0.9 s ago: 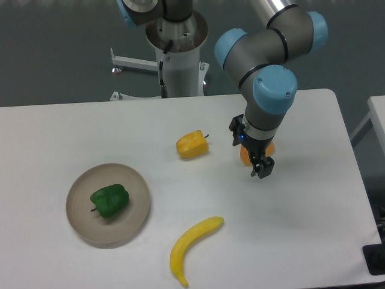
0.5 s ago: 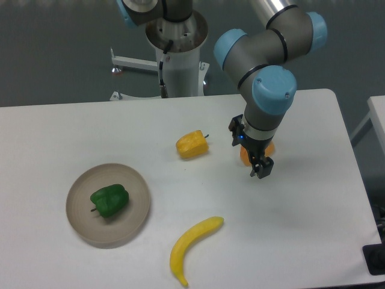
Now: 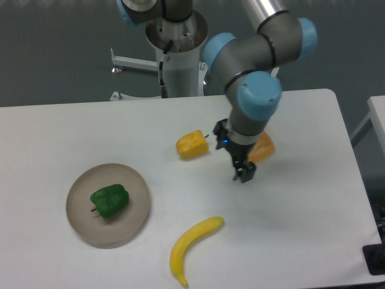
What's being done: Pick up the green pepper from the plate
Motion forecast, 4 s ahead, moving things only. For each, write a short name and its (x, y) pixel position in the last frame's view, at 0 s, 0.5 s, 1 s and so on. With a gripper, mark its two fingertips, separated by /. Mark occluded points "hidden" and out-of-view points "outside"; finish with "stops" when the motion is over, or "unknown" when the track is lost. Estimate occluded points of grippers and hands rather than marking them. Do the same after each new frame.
green pepper: (110, 200) (110, 200) (110, 200) (110, 200) (111, 198) (142, 189) (180, 177) (214, 165) (248, 152)
gripper: (238, 178)/(221, 150) (167, 189)/(148, 164) (124, 208)/(105, 184) (116, 211)/(98, 187) (111, 207)/(105, 199) (139, 197)/(134, 192) (201, 166)/(195, 161) (250, 156)/(245, 149) (252, 157)/(247, 150)

